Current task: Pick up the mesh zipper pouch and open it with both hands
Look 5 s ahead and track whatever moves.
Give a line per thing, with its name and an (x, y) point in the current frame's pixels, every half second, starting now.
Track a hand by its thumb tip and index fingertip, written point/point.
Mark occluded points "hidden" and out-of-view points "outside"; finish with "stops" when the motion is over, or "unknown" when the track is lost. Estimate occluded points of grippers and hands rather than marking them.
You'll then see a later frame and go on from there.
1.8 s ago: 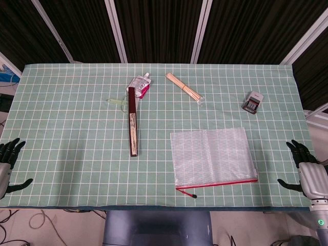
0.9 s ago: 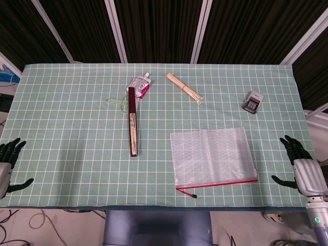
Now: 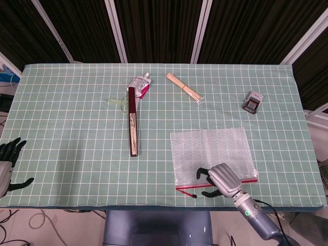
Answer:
mesh pouch with red zipper: (213, 158) (213, 158) (213, 158) (213, 158) (213, 158) (213, 158) (213, 158) (214, 156) (212, 152) (204, 149) (198, 150)
left hand: (34, 179)/(26, 141) (34, 179)/(26, 141) (34, 179)/(26, 140) (34, 179)/(26, 140) (34, 179)/(26, 140) (33, 178)/(25, 140) (33, 178)/(24, 140) (32, 177)/(23, 140) (33, 174)/(24, 136) (45, 156)/(39, 117) (78, 136)/(84, 101)
right hand: (202, 193)/(198, 178) (189, 196)/(188, 186) (185, 198)/(184, 189) (186, 196)/(185, 190) (188, 195)/(188, 191) (189, 194)/(188, 191) (190, 194)/(189, 191) (188, 181)/(188, 177) (183, 165)/(182, 161) (171, 150)/(170, 146) (166, 147)/(164, 143)

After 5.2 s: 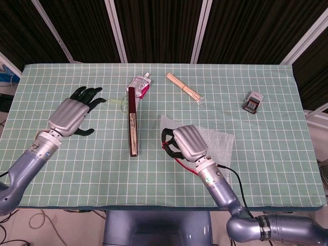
mesh pouch with red zipper: (198, 150) (195, 150) (195, 150) (195, 150) (196, 151) (196, 151) (196, 151) (195, 150) (193, 146) (190, 141) (186, 133)
left hand: (94, 130)/(106, 100) (123, 136)/(137, 115) (143, 144)/(154, 123) (156, 147)/(165, 129) (161, 146)/(167, 133) (163, 146)/(167, 136) (163, 146)/(167, 138) (165, 140)/(167, 137) (168, 132)/(169, 129) (168, 128)/(169, 125) (160, 120)/(161, 116)
right hand: (165, 146)/(163, 142) (161, 147)/(160, 143) (163, 145)/(162, 141) (166, 143)/(164, 140) (168, 143)/(166, 139) (169, 143)/(167, 140) (170, 143)/(168, 140) (179, 139)/(178, 136) (186, 142)/(184, 138) (190, 142)/(189, 138) (201, 138)/(200, 134)

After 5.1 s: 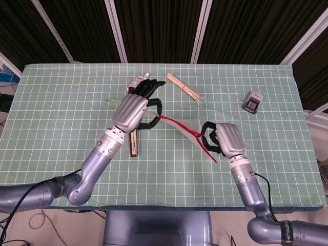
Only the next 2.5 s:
mesh pouch with red zipper: (185, 131) (176, 118) (170, 116) (169, 128) (178, 164) (176, 176)
left hand: (158, 118)/(159, 114) (135, 106)/(136, 102) (123, 104)/(124, 97) (119, 114)/(120, 96) (94, 131)/(95, 99) (51, 160)/(48, 126)
right hand: (203, 137)/(202, 133) (225, 129)/(224, 126) (235, 126)/(235, 122) (235, 131)/(236, 123) (241, 146)/(249, 113) (263, 161)/(271, 123)

